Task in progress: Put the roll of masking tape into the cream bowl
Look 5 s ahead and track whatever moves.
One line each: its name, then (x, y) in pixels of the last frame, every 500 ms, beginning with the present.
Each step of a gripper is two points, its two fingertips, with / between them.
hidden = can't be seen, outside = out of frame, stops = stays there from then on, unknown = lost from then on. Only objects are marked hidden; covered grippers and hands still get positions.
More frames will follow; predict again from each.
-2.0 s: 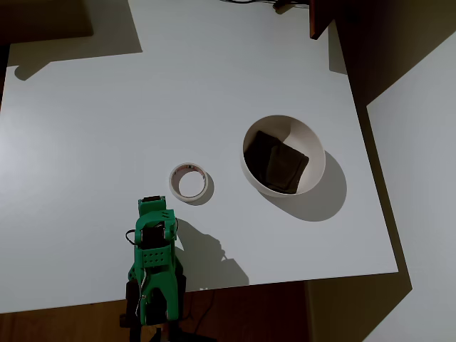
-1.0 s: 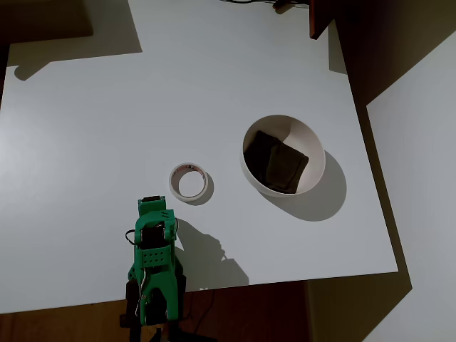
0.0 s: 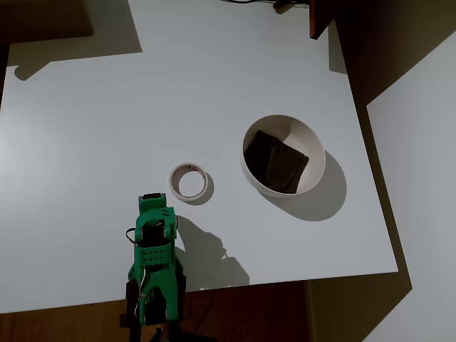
roll of masking tape: (189, 182) (189, 182) (189, 182) (189, 182) (189, 182) (189, 182) (187, 181) (178, 180) (194, 171) (216, 161) (249, 159)
gripper: (156, 199)/(156, 198) (170, 189)/(170, 188) (194, 195)/(194, 195) (186, 194)/(189, 186) (186, 196)/(190, 185) (184, 198)/(188, 187) (179, 204)/(182, 194) (173, 201)/(174, 198) (175, 191)/(175, 188) (191, 174)/(192, 171) (243, 174)/(245, 172)

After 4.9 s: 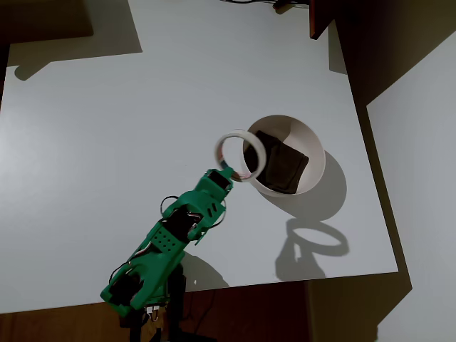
roll of masking tape: (241, 156) (284, 169) (295, 170) (281, 157) (294, 157) (296, 151) (291, 154) (286, 157) stops
gripper: (231, 172)/(233, 170) (283, 181)/(285, 179) (285, 183)/(287, 181) (272, 172)/(274, 170) (285, 170)/(287, 168) (286, 163)/(288, 162) (283, 162)/(290, 156) (290, 159)/(290, 159) (255, 134)/(255, 134) (177, 154)/(177, 154) (162, 185)/(162, 185)

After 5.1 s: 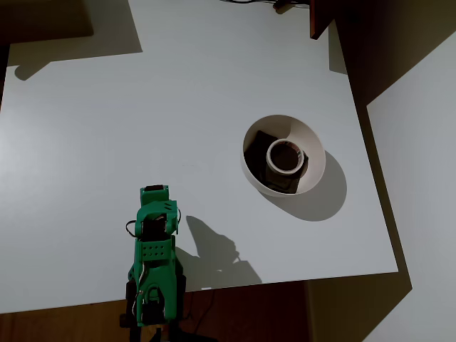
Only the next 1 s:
gripper: (159, 189)/(159, 189) (154, 198)/(154, 198) (153, 203)/(153, 203)

